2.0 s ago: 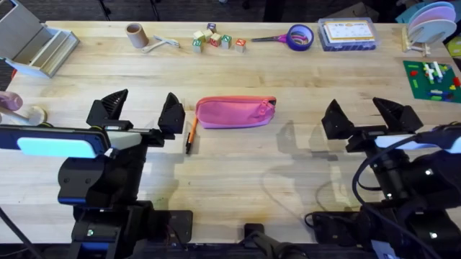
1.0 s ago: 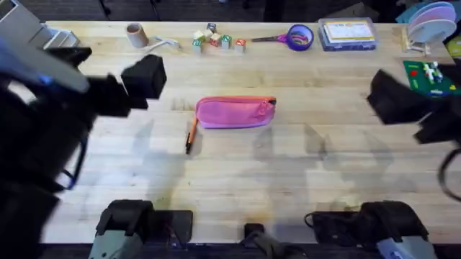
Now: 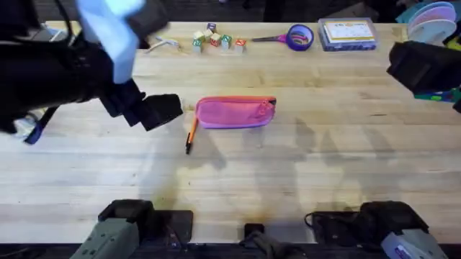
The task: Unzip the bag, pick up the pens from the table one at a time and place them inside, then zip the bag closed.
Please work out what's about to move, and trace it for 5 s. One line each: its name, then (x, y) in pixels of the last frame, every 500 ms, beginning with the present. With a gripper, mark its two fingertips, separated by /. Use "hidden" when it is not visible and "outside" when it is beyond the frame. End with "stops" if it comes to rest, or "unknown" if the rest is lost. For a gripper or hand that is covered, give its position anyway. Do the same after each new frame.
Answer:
robot's left gripper: (149, 46)/(178, 91) (171, 56)/(184, 99) (203, 81)/(203, 114) (213, 94)/(212, 122) (214, 105)/(214, 107) stops
robot's right gripper: (401, 40)/outside (398, 44)/(460, 38) (398, 44)/(460, 38) (398, 44)/(460, 38) (397, 45)/(459, 39) (365, 85)/(405, 91) (339, 98)/(371, 104) (297, 106)/(328, 109) (275, 108)/(306, 116) (255, 106)/(287, 112) (247, 109)/(276, 119)

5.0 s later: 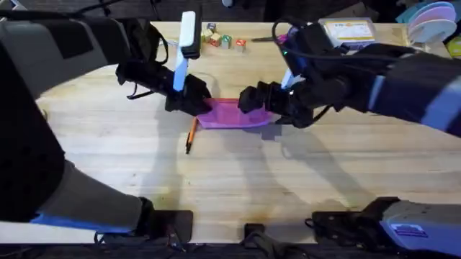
robot's right gripper: (247, 109)/(276, 119) (252, 109)/(262, 113) (257, 113)/(257, 113) (263, 108)/(263, 108) (265, 103)/(266, 103) (264, 99)/(264, 99) (240, 95)/(240, 95) (215, 96)/(215, 96) (200, 93)/(200, 93) (196, 95)/(219, 93) (225, 86)/(259, 80)

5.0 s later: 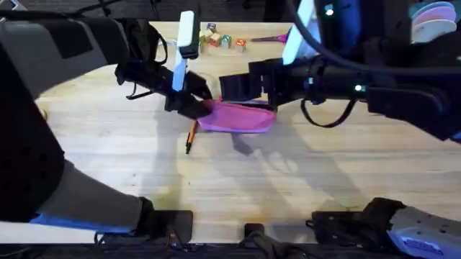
robot's left gripper: (214, 103)/(214, 109) (214, 93)/(214, 122) (191, 77)/(195, 111) (188, 74)/(194, 109) (188, 73)/(194, 108) (188, 73)/(193, 108) (188, 71)/(193, 106) (188, 71)/(193, 106) (188, 71)/(193, 106) (188, 71)/(193, 106) (165, 68)/(180, 104)
robot's right gripper: (225, 86)/(259, 80) (232, 96)/(263, 81) (245, 92)/(272, 58) (249, 93)/(271, 56) (258, 77)/(258, 77) (244, 96)/(244, 96) (239, 100)/(239, 100) (239, 109)/(239, 109) (236, 121)/(241, 97) (235, 122)/(243, 91) (247, 80)/(274, 47)

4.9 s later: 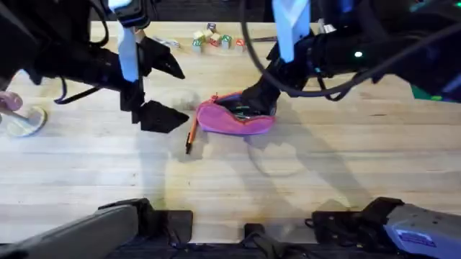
robot's left gripper: (185, 77)/(191, 113) (142, 60)/(172, 91) (142, 70)/(174, 99) (143, 85)/(181, 105) (161, 96)/(199, 110) (170, 113)/(203, 128) (170, 112)/(203, 127) (178, 119)/(204, 137) (183, 119)/(207, 137) (187, 121)/(211, 138) (191, 122)/(212, 137)
robot's right gripper: (243, 89)/(265, 58) (250, 73)/(280, 42) (250, 73)/(280, 42) (250, 73)/(281, 42) (260, 63)/(295, 31) (263, 60)/(300, 28) (263, 60)/(300, 28) (265, 59)/(302, 27) stops

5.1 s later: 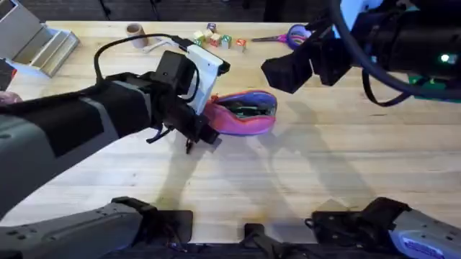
pink zippered pencil pouch: (236, 113) (250, 117) stops
orange and black pen: (192, 134) (195, 131) (190, 122) (202, 81) (224, 54) (270, 79) (269, 101) (258, 111) hidden hidden hidden
robot's left gripper: (195, 123)/(210, 134) (202, 127)/(203, 127) (196, 120)/(196, 120) (186, 74)/(186, 74) (236, 45)/(236, 45) (283, 78)/(283, 78) (279, 99)/(279, 99) (258, 117)/(258, 117) (248, 105)/(269, 127) (247, 81)/(273, 110) (203, 80)/(231, 110)
robot's right gripper: (267, 57)/(305, 25) (267, 57)/(305, 25) (267, 57)/(305, 25) (271, 54)/(311, 20) (308, 68)/(355, 28) (324, 92)/(370, 52) (330, 93)/(377, 53) (330, 98)/(376, 58) (330, 99)/(376, 59) (330, 102)/(375, 63) (330, 102)/(375, 63)

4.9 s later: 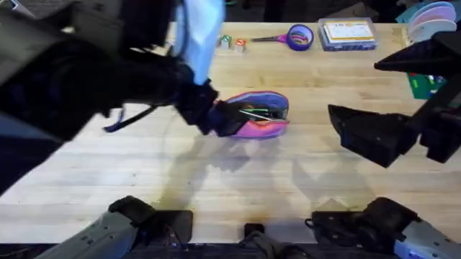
robot's left gripper: (212, 81)/(241, 111) (172, 72)/(202, 99) (166, 72)/(196, 98) (160, 80)/(180, 111) (170, 89)/(176, 123) (180, 93)/(182, 125) stops
robot's right gripper: (330, 102)/(375, 63) (329, 100)/(375, 61) (309, 100)/(350, 65) (297, 95)/(335, 65) (265, 70)/(302, 50) (253, 69)/(290, 56) (242, 61)/(280, 51) (204, 84)/(242, 67) (200, 83)/(237, 72) (202, 101)/(234, 89) (210, 102)/(220, 98)

